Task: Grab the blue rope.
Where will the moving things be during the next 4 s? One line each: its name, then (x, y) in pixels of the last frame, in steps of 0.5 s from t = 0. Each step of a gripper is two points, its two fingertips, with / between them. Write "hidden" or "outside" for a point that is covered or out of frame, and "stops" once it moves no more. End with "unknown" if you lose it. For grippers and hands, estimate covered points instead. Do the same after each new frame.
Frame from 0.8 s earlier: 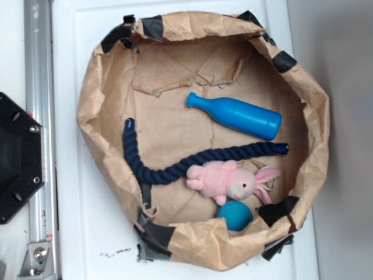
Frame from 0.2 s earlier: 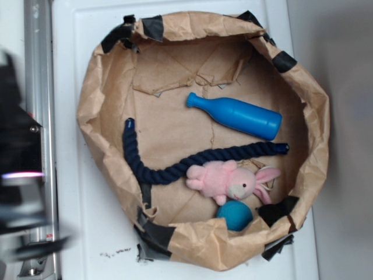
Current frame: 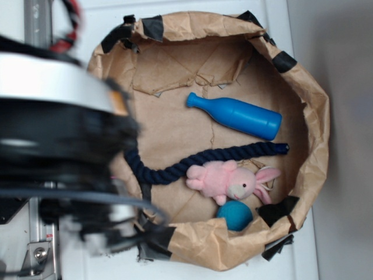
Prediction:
dark blue rope: (191, 161) (191, 161) (190, 161) (189, 164) (188, 165) (191, 165) (196, 165) (201, 165) (203, 165)
pink plush bunny: (230, 181) (230, 181) (227, 183) (229, 182) (230, 182) (230, 182) (234, 184) (237, 186) (242, 190)
black robot gripper: (105, 149)/(102, 195) (175, 144)/(172, 188) (186, 155)/(182, 194) (178, 156)/(176, 190) (176, 156)/(175, 185) (184, 156)/(183, 180) (196, 156)/(194, 177) (207, 155)/(205, 174) (212, 154)/(210, 171)

